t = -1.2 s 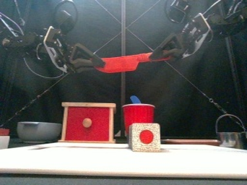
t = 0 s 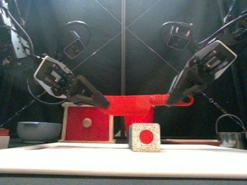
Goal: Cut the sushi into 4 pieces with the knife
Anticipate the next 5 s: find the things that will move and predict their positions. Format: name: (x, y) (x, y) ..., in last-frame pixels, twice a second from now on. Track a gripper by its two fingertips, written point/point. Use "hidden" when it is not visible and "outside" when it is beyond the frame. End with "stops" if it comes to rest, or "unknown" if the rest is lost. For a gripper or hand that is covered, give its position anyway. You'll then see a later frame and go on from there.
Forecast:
red plastic knife: (139, 104) (142, 111) (143, 114) (145, 124) (146, 134) (145, 130) (145, 113) (146, 102) (148, 111) (149, 114) (148, 121)
robot's left gripper: (108, 97)/(107, 96) (110, 102)/(110, 102) (111, 108)/(111, 107) (113, 110)/(112, 110) (111, 135)/(110, 135) (114, 134)/(114, 134) (115, 99)/(115, 99) (112, 97)/(111, 97) (112, 105)/(111, 105) (111, 125)/(110, 124) (108, 145)/(107, 145)
robot's right gripper: (166, 94)/(166, 95) (170, 101)/(169, 102) (171, 107)/(170, 108) (174, 109)/(173, 110) (177, 129)/(176, 129) (171, 128)/(171, 128) (170, 97)/(169, 98) (177, 92)/(176, 92) (180, 106)/(179, 106) (182, 115)/(180, 115) (183, 130)/(182, 130)

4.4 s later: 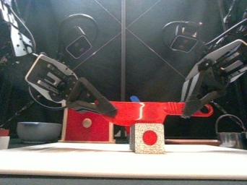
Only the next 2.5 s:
red plastic knife: (149, 112) (148, 119) (147, 127) (147, 121) (149, 104) (153, 110)
robot's left gripper: (111, 117)/(110, 117) (108, 143)/(107, 144) (112, 139)/(111, 139) (113, 112)/(113, 112) (110, 102)/(110, 102) (110, 114)/(109, 114)
robot's right gripper: (181, 108)/(179, 108) (183, 129)/(182, 130) (176, 128)/(175, 128) (176, 101)/(175, 102) (182, 92)/(181, 92) (187, 104)/(186, 105)

